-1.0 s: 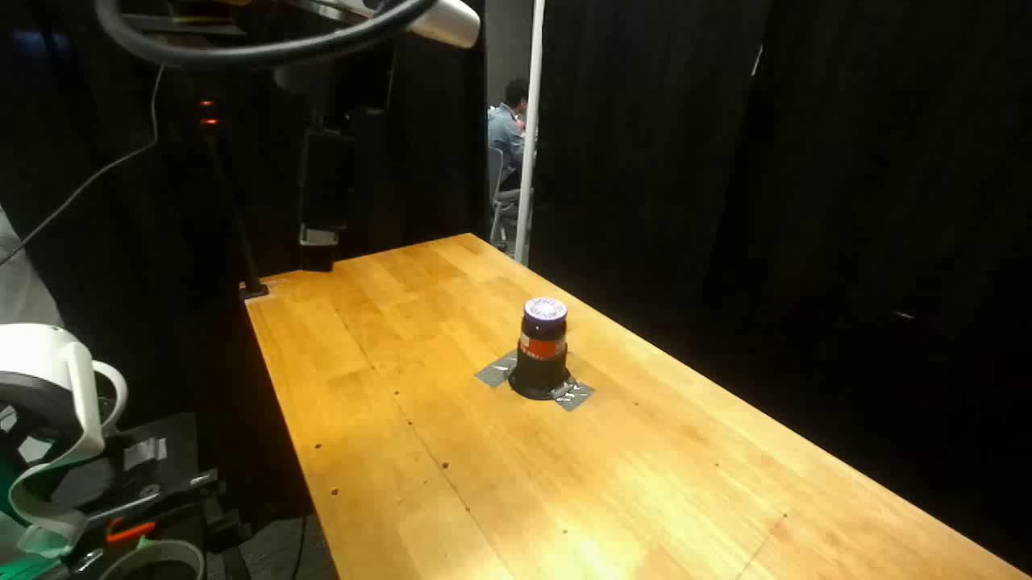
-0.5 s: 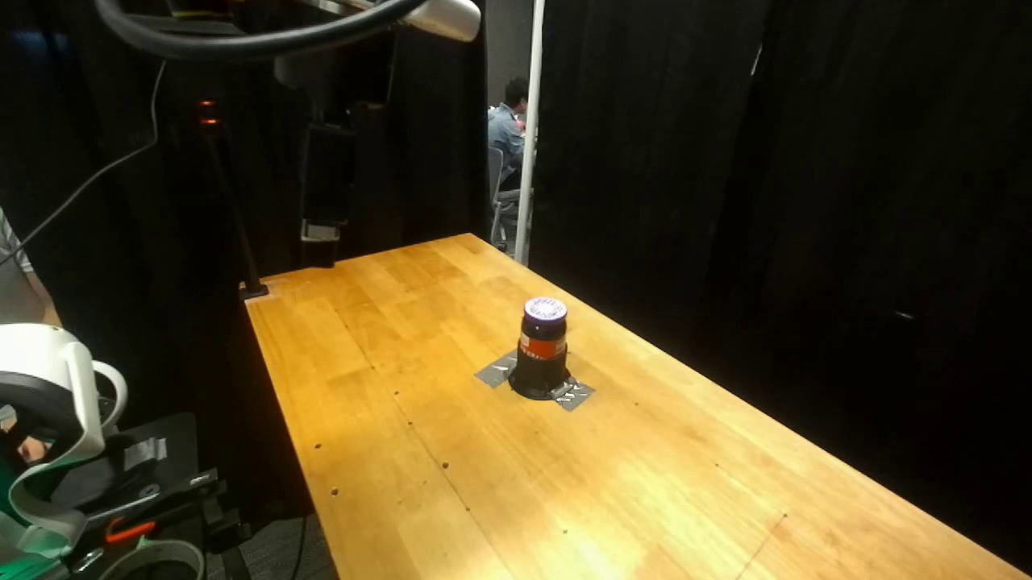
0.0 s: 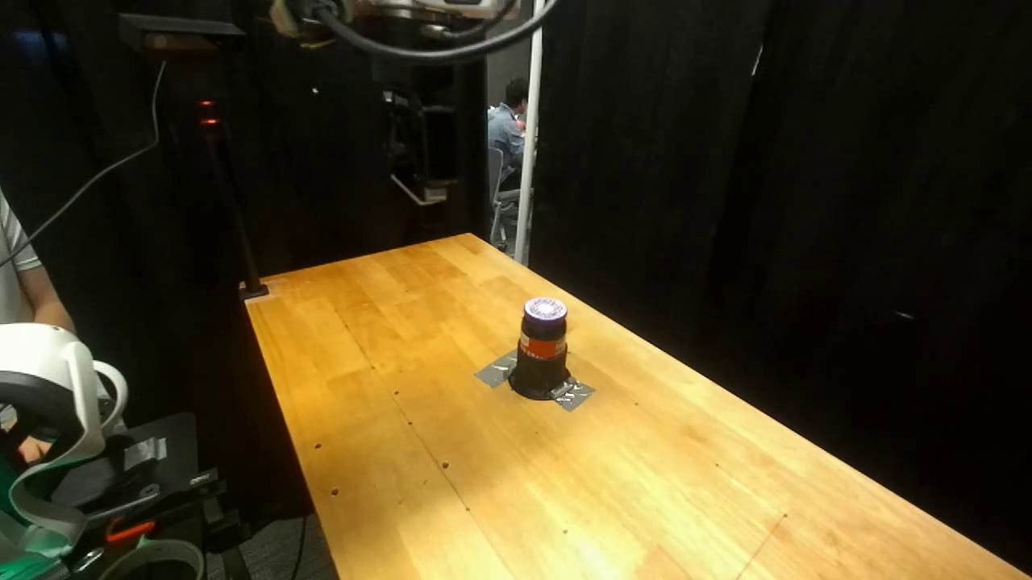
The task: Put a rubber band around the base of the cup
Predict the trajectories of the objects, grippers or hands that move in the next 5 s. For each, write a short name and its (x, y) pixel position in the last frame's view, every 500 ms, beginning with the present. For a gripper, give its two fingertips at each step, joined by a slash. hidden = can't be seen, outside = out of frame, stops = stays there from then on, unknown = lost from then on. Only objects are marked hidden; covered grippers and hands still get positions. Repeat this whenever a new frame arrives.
rubber band: (418, 192) (520, 222) (560, 270) (567, 302) (559, 319) (547, 323) (540, 327) stops
gripper: (433, 224)/(407, 198) (544, 249)/(509, 227) (588, 297)/(555, 271) (580, 324)/(553, 295) (571, 338)/(545, 308) (556, 344)/(532, 313) (539, 344)/(516, 312) (536, 358)/(513, 324) (519, 348)/(507, 328) (516, 341)/(515, 340) (523, 346)/(522, 343)

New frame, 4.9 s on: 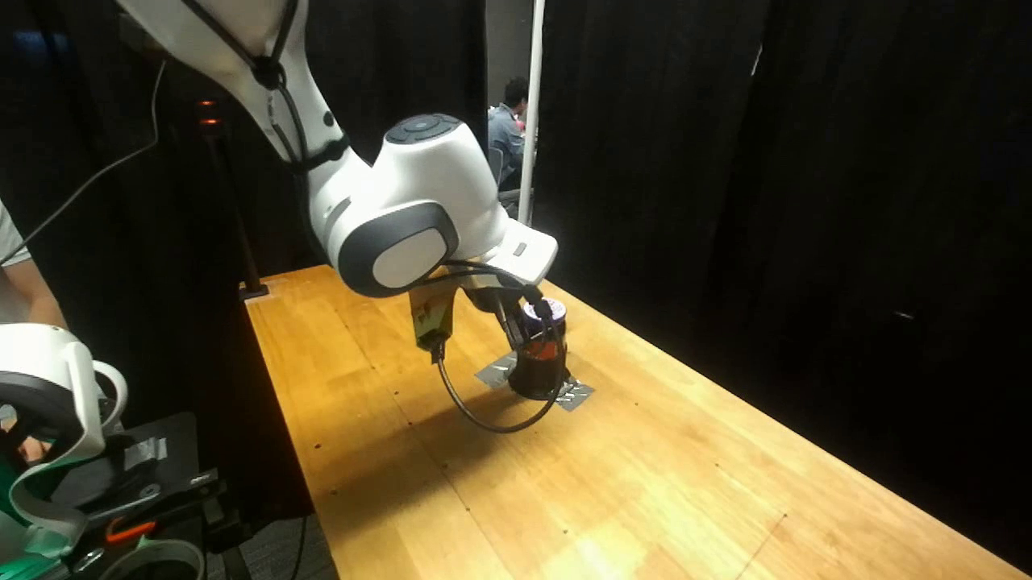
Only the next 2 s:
gripper: (523, 346)/(522, 343) (509, 333)/(508, 330) (509, 327)/(508, 324) (511, 318)/(509, 315) (508, 320)/(503, 307)

